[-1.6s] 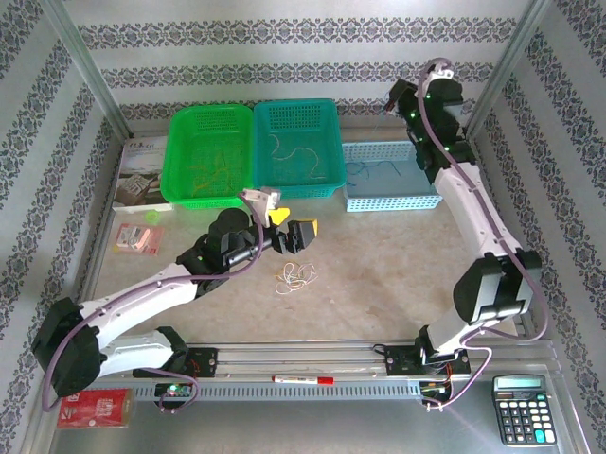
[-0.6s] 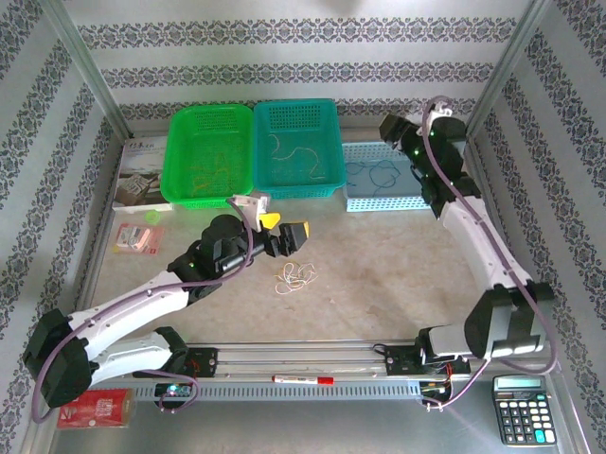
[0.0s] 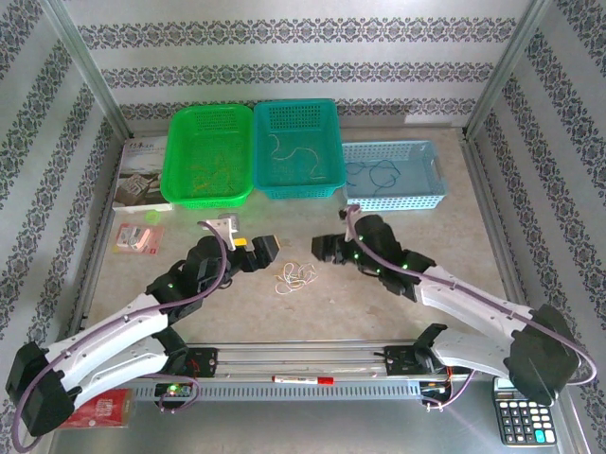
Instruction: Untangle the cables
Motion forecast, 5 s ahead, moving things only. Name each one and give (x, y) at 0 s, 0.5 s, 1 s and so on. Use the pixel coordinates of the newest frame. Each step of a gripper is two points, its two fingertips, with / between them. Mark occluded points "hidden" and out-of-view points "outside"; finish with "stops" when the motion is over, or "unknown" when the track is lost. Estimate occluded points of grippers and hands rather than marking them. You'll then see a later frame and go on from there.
white cable: (295, 278) (295, 279) (295, 280) (299, 281) (317, 285) stops
white cable: (297, 278) (297, 279) (297, 280) (301, 281) (320, 287) stops
robot's left gripper: (247, 240)/(275, 239) (243, 247)/(272, 243) (244, 248)/(272, 244) (246, 252)/(275, 248) (262, 261)/(281, 261) (270, 269)/(282, 270) (276, 273)/(285, 274) (274, 274)/(285, 275) (277, 275)/(283, 276) (280, 273)/(280, 273) (283, 248)/(284, 248)
robot's right gripper: (313, 240)/(332, 237) (298, 271)/(315, 266) (287, 269)/(297, 266) (301, 273)/(301, 273) (336, 279)/(336, 279) (331, 278)/(342, 277) (319, 266)/(327, 264) (311, 274)/(311, 274) (307, 280)/(307, 280) stops

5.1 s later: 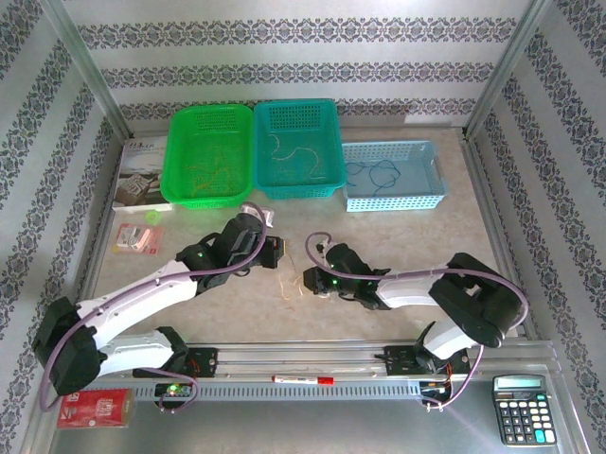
yellow cable: (289, 275) (287, 251) (286, 226) (275, 199) (242, 174) (207, 167) (201, 183) stops
robot's left gripper: (282, 245)/(283, 245) (282, 227)/(282, 227) (286, 217)/(287, 217) (276, 183)/(276, 183) (232, 148)/(232, 148) (194, 132)/(194, 132) (179, 129)/(202, 119) (197, 156)/(222, 143) (233, 221)/(256, 214) (244, 251)/(268, 245) (250, 254)/(274, 248)
robot's right gripper: (304, 276)/(308, 276) (299, 244)/(313, 243) (296, 246)/(311, 244) (299, 255)/(314, 254) (299, 251)/(314, 251) (309, 242)/(324, 240) (327, 258)/(343, 257) (326, 262)/(342, 261) (323, 273)/(340, 272) (316, 281)/(333, 279) (308, 281)/(319, 279)

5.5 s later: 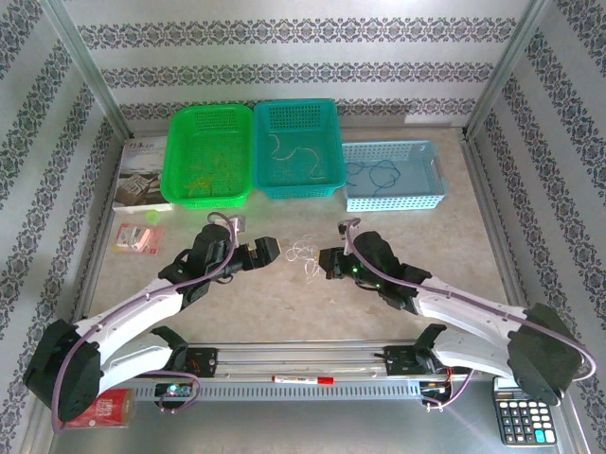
white cable: (304, 254) (307, 254) (310, 253) (310, 254) (310, 251) (312, 236) (313, 232) (313, 234) (313, 234) (312, 233) (309, 225)
white cable: (307, 259) (310, 258) (313, 257) (312, 258) (311, 255) (314, 238) (315, 233) (315, 236) (315, 236) (314, 235) (307, 225)
robot's left gripper: (254, 251)/(278, 246) (271, 247)/(288, 243) (292, 254)/(301, 253) (302, 234)/(303, 234) (304, 221)/(304, 221) (304, 216)/(304, 216) (304, 216)/(304, 216) (304, 216)/(304, 216) (304, 216)/(304, 216) (302, 215)/(303, 215) (282, 208)/(282, 208)
robot's right gripper: (318, 255)/(318, 255) (321, 253)/(321, 253) (322, 252)/(322, 252) (325, 260)/(325, 260) (320, 264)/(330, 264) (322, 268)/(333, 267) (322, 265)/(337, 264) (325, 260)/(340, 260) (318, 254)/(331, 254) (324, 252)/(325, 252) (359, 248)/(359, 248)

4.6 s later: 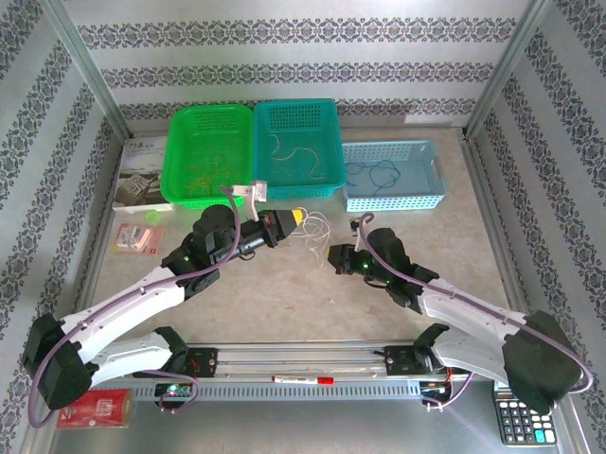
white cable: (312, 233) (308, 227) (309, 233) (316, 235) (293, 247) (298, 226) (315, 190) (333, 178) (375, 155) (353, 154) (317, 173)
white cable: (313, 235) (306, 227) (307, 236) (314, 251) (288, 269) (300, 261) (309, 250) (317, 250) (373, 201) (345, 201) (309, 247)
robot's left gripper: (301, 213)/(301, 213) (281, 210)/(281, 210) (273, 220)/(284, 220) (272, 225)/(293, 231) (292, 231)/(309, 240) (307, 240)/(308, 241) (302, 251)/(305, 252) (298, 263)/(300, 263) (296, 268)/(298, 268) (294, 231)/(307, 240) (301, 198)/(319, 215)
robot's right gripper: (327, 250)/(327, 250) (362, 247)/(362, 247) (356, 226)/(356, 226) (316, 214)/(316, 214) (301, 210)/(301, 210) (298, 180)/(298, 179) (334, 114)/(334, 114) (358, 85)/(359, 85) (390, 49)/(390, 49) (371, 65)/(371, 65) (317, 106)/(317, 106)

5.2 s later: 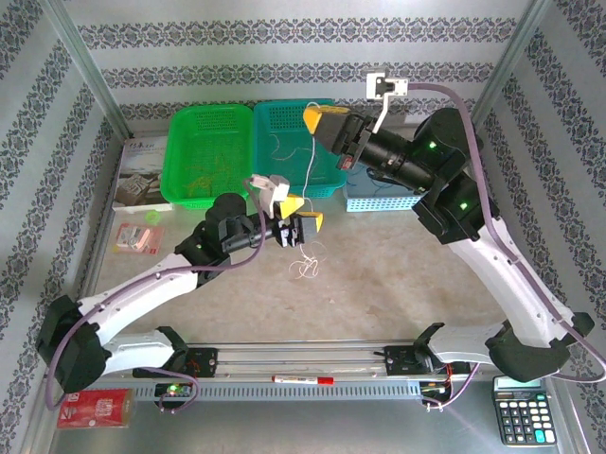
white cable: (308, 185) (321, 158) (337, 134) (341, 126) (308, 131) (308, 123) (289, 138) (287, 149) stops
white cable: (306, 263) (308, 261) (309, 266) (309, 283) (316, 295) stops
robot's left gripper: (304, 201)/(321, 216) (316, 234)/(319, 236) (315, 252)/(315, 252) (308, 251)/(315, 254) (281, 226)/(300, 236) (247, 220)/(273, 223) (240, 215)/(268, 217) (244, 218)/(271, 220) (253, 224)/(278, 225) (259, 231)/(284, 232) (262, 233)/(286, 233)
robot's right gripper: (306, 113)/(306, 113) (313, 73)/(313, 73) (370, 19)/(370, 19) (371, 15)/(371, 15) (341, 28)/(341, 28) (316, 25)/(316, 25) (300, 69)/(307, 72) (297, 99)/(312, 102) (311, 214)/(327, 211) (321, 269)/(340, 267) (315, 274)/(320, 274)

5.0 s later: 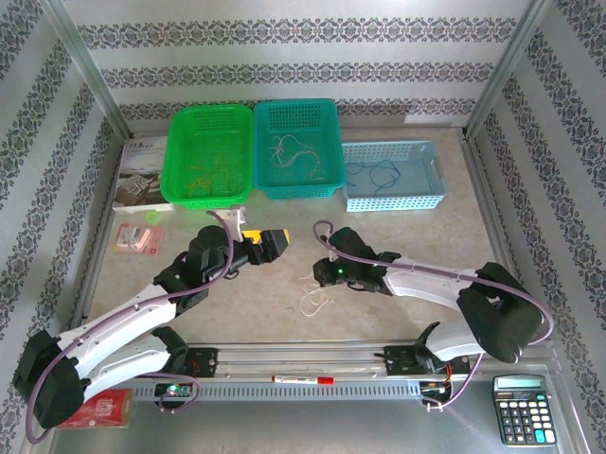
white cable: (313, 295) (312, 258) (312, 257) (312, 257) (312, 256) (312, 255) (312, 253) (313, 253) (313, 253) (321, 253) (327, 248)
robot's left gripper: (262, 233)/(286, 233) (266, 231)/(289, 231) (281, 229)/(294, 228) (306, 239)/(317, 239) (310, 240)/(321, 240) (315, 238)/(322, 238) (311, 240)/(321, 240) (314, 240)/(321, 240) (318, 240)/(319, 240) (319, 235)/(319, 235) (319, 226)/(319, 226)
robot's right gripper: (316, 272)/(317, 271) (323, 236)/(323, 236) (323, 234)/(323, 234) (324, 233)/(325, 233) (325, 233)/(325, 233) (324, 231)/(324, 231) (325, 230)/(326, 230) (325, 230)/(326, 230) (325, 229)/(325, 229) (327, 223)/(339, 225) (338, 237)/(352, 241)

